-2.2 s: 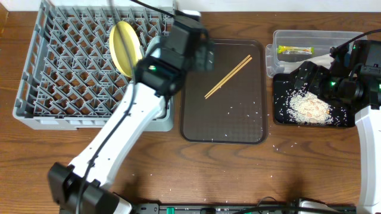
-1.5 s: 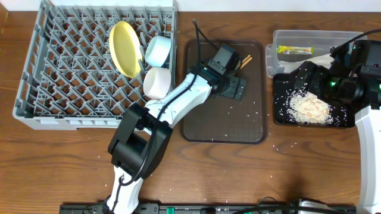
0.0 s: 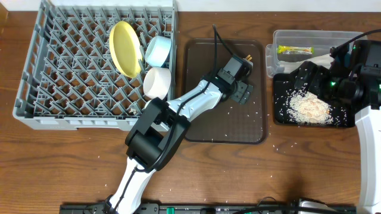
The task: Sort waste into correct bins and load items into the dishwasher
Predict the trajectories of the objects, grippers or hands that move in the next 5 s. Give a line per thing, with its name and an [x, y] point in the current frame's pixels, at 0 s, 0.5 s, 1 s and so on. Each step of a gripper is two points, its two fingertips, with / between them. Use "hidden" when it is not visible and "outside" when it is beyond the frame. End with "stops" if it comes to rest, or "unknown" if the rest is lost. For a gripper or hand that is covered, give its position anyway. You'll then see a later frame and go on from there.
robot's left gripper: [227, 79]/[247, 90] [227, 80]/[247, 90] [226, 79]/[245, 89] [230, 76]/[250, 87] [224, 69]/[244, 80] [224, 72]/[243, 83] [225, 73]/[244, 84] [224, 76]/[243, 87] [225, 76]/[244, 87] [225, 74]/[242, 86] [223, 73]/[241, 86]

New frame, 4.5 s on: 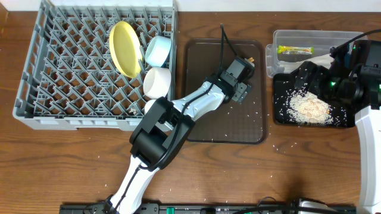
wooden chopstick: [230, 79] [230, 79] [230, 79] [231, 81] [236, 88] [231, 90] [192, 59] [159, 65] [138, 82] [137, 86] [137, 86]
wooden chopstick: [228, 77] [228, 77] [228, 77] [228, 76] [222, 75] [202, 78] [194, 79] stops
robot's left gripper: [225, 74]/[242, 86] [223, 73]/[241, 86] [223, 75]/[241, 86] [222, 77]/[240, 87] [229, 93]/[231, 94] [234, 102]/[235, 102] [208, 67]/[209, 67] [139, 75]/[141, 75] [131, 83]/[141, 84] [140, 77]/[156, 79] [192, 67]/[208, 71]

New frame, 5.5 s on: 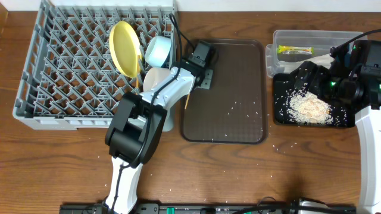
wooden chopstick: [192, 80] [200, 83] [206, 87] [210, 95] [172, 78] [136, 79] [136, 83] stops
robot's left gripper: [190, 74]/[205, 78] [194, 80]/[205, 82] [207, 85]/[208, 86] [209, 93]/[210, 94] [164, 72]/[166, 72] [125, 73]/[127, 73] [118, 75]/[133, 76] [109, 74]/[130, 72] [93, 98]/[127, 92] [82, 107]/[120, 99] [54, 113]/[88, 96]

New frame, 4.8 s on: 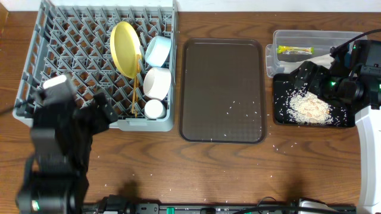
robot's left gripper: [63, 104]/[99, 90] [67, 120]/[101, 109] [82, 124]/[113, 116] [88, 127]/[118, 120] stops
robot's right gripper: [291, 75]/[317, 89] [291, 75]/[317, 89] [291, 75]/[317, 89] [291, 75]/[317, 89] [291, 75]/[317, 89] [291, 75]/[317, 89] [287, 72]/[320, 76] [278, 107]/[314, 100] [271, 127]/[305, 121] [268, 126]/[301, 118] [268, 126]/[301, 118]

